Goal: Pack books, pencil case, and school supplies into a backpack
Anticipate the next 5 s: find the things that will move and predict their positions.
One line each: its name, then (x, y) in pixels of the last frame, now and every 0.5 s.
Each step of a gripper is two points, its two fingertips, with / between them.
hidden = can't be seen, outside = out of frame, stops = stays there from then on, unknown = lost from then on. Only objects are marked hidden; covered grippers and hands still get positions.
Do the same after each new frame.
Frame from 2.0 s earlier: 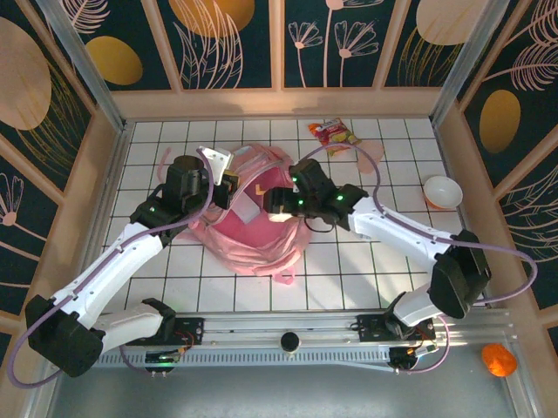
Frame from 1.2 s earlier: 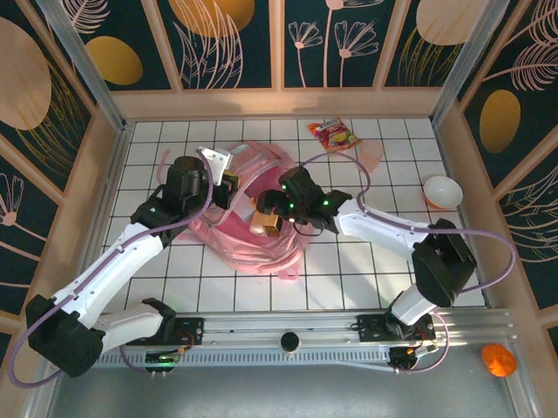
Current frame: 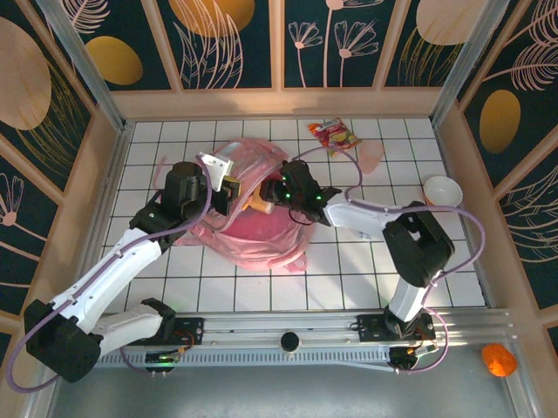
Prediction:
pink backpack: (249, 205) (247, 206) (242, 205) (239, 204) (238, 204) (236, 202) (235, 198) (234, 194) stops
robot's left gripper: (236, 182)/(236, 183) (227, 181)/(251, 193) (197, 188)/(225, 190) (204, 214)/(221, 207) (201, 233)/(211, 221) (209, 229)/(209, 228) (213, 227)/(214, 227) (221, 223)/(221, 222) stops
robot's right gripper: (265, 188)/(279, 189) (295, 186)/(314, 185) (268, 231)/(278, 216) (280, 231)/(289, 220) (270, 222)/(282, 217) (273, 230)/(284, 230) (284, 190)/(295, 191) (257, 211)/(269, 212) (226, 239)/(237, 241) (240, 233)/(249, 234) (247, 232)/(247, 232)

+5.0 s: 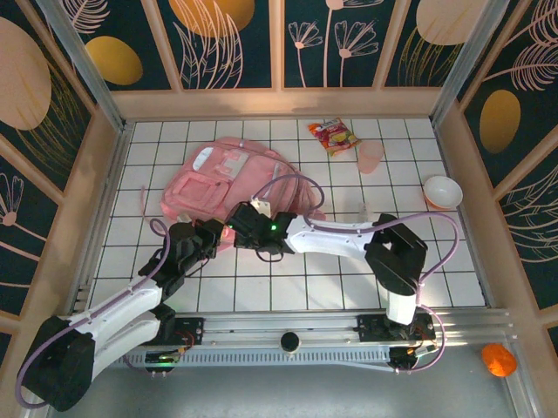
pink backpack: (237, 193) (241, 195) (247, 198) (253, 200) (251, 199) (250, 197) (249, 197) (250, 198) (250, 198) (249, 198) (245, 200)
robot's left gripper: (222, 224)/(222, 224) (218, 224)/(218, 224) (212, 218)/(212, 218) (202, 204)/(209, 193) (213, 231)/(219, 219) (219, 229)/(219, 229) (208, 219)/(209, 219) (198, 191)/(218, 200) (241, 205)/(248, 228) (253, 215)/(255, 225) (246, 224)/(246, 225)
robot's right gripper: (247, 232)/(247, 232) (262, 233)/(262, 233) (262, 236)/(262, 236) (243, 243)/(244, 243) (230, 241)/(230, 241) (239, 243)/(239, 243) (276, 228)/(276, 228) (268, 229)/(268, 229) (268, 229)/(268, 229) (268, 228)/(268, 228) (292, 217)/(292, 217)

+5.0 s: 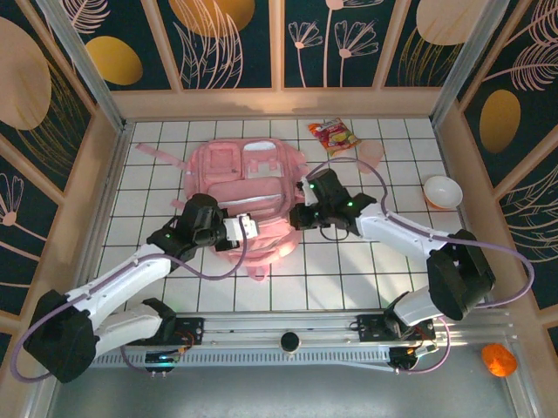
pink backpack: (245, 200) (244, 202) (242, 204) (249, 209) (253, 210) stops
robot's left gripper: (246, 224)/(246, 225) (241, 211)/(247, 229) (260, 209)/(268, 231) (261, 229)/(261, 230) (256, 226)/(259, 244) (244, 217)/(249, 243) (248, 231)/(248, 231) (246, 231)/(246, 231) (248, 230)/(248, 230) (249, 229)/(249, 229) (249, 226)/(249, 226)
robot's right gripper: (292, 217)/(292, 217) (288, 218)/(288, 218) (283, 222)/(283, 222) (298, 207)/(298, 207) (307, 197)/(314, 196) (324, 192)/(335, 186) (323, 191)/(336, 179) (302, 220)/(308, 200) (284, 224)/(285, 207) (281, 230)/(281, 221) (283, 219)/(283, 219)

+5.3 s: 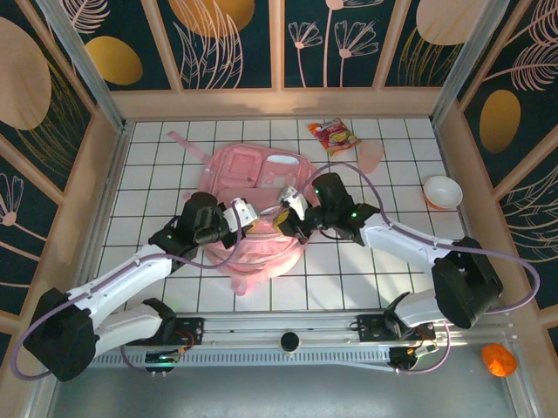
robot's left gripper: (252, 217)/(252, 218) (255, 221)/(255, 221) (255, 227)/(255, 227) (248, 206)/(257, 224) (223, 188)/(241, 195) (228, 202)/(245, 208) (224, 210)/(241, 215) (214, 209)/(233, 213) (215, 214)/(234, 217) (228, 219)/(243, 223) (233, 226)/(243, 228)
robot's right gripper: (274, 224)/(274, 224) (273, 236)/(279, 219) (282, 224)/(286, 202) (279, 218)/(279, 218) (266, 216)/(266, 216) (261, 212)/(261, 212) (254, 205)/(254, 205) (256, 229)/(257, 213) (254, 230)/(254, 221) (257, 221)/(257, 221) (258, 216)/(258, 216)

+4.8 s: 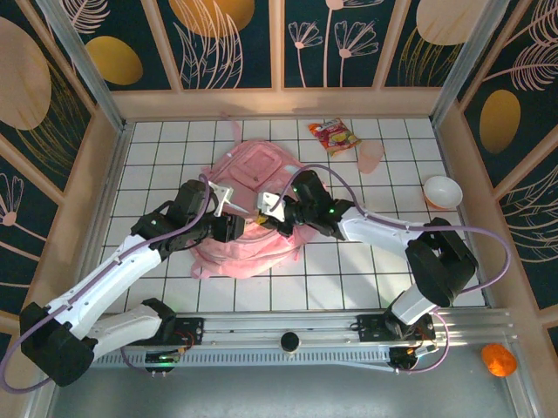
pink backpack: (256, 209) (257, 208) (262, 208) (270, 210) (274, 212) (279, 216) (285, 220) (290, 224) (290, 226) (289, 225) (285, 223)
robot's left gripper: (229, 222)/(242, 225) (235, 225)/(244, 227) (232, 220)/(232, 220) (238, 219)/(238, 219) (241, 221)/(242, 222) (232, 215)/(232, 215) (231, 205)/(231, 205) (219, 187)/(235, 200) (252, 197)/(258, 224) (265, 205)/(268, 231) (262, 211)/(262, 211)
robot's right gripper: (257, 217)/(257, 217) (257, 213)/(257, 212) (270, 209)/(270, 209) (271, 218)/(274, 199) (254, 222)/(258, 204) (273, 218)/(273, 216) (288, 226)/(287, 224) (289, 228)/(289, 226) (287, 227)/(287, 225) (286, 225)/(286, 223) (283, 215)/(283, 213)

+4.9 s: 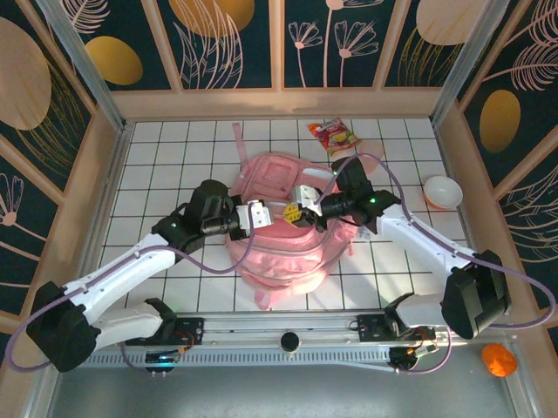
pink backpack: (289, 224) (267, 219) (267, 219) (268, 219) (267, 219) (267, 219) (266, 217) (265, 212) stops
clear plastic stationery case: (365, 223) (365, 223) (365, 223) (360, 222) (334, 215) (308, 209) (288, 205) (275, 205) (273, 206) (269, 209) (266, 211)
robot's left gripper: (264, 212)/(264, 212) (245, 206)/(245, 207) (248, 196)/(248, 196) (248, 191)/(248, 192) (248, 191)/(248, 191) (254, 194)/(254, 194) stops
robot's right gripper: (285, 217)/(285, 215) (271, 200)/(272, 187) (336, 172)/(354, 170) (364, 215)/(382, 222) (364, 222)/(374, 224) (338, 177)/(348, 172) (283, 221)/(284, 207) (277, 213)/(277, 196) (280, 209)/(281, 194) (284, 213)/(286, 195) (279, 211)/(284, 201)

